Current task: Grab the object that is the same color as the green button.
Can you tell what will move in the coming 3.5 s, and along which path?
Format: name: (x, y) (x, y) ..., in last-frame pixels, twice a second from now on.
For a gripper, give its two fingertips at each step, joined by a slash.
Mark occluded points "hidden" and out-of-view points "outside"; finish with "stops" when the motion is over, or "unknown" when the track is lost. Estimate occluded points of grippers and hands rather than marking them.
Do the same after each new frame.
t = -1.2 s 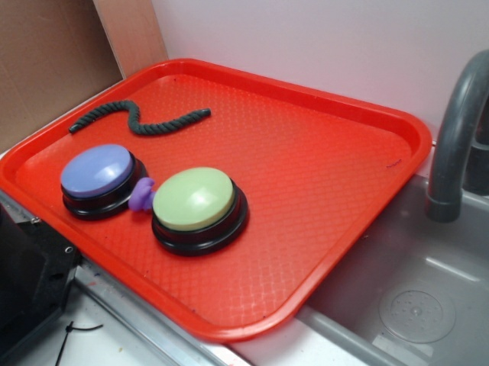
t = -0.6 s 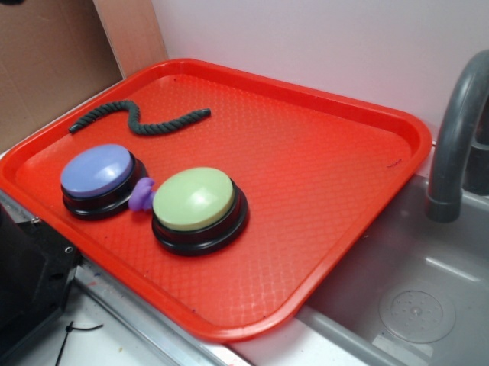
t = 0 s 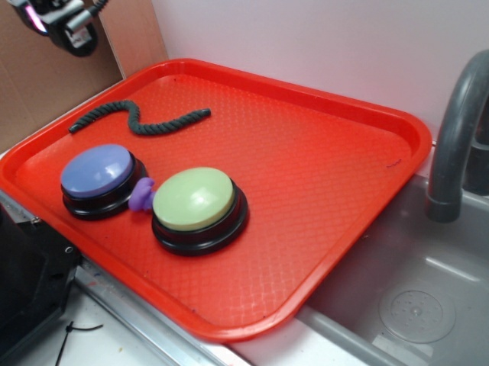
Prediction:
dark green rope: (134, 119) (134, 119) (134, 119) (134, 120) (134, 119) (124, 104) (108, 79) (95, 59)
robot's right gripper: (55, 33)/(87, 48) (106, 75)/(139, 88) (148, 113)/(178, 130) (176, 117)/(197, 129) (183, 121)/(193, 127) (177, 126)/(185, 131) (137, 56)/(148, 60) outside

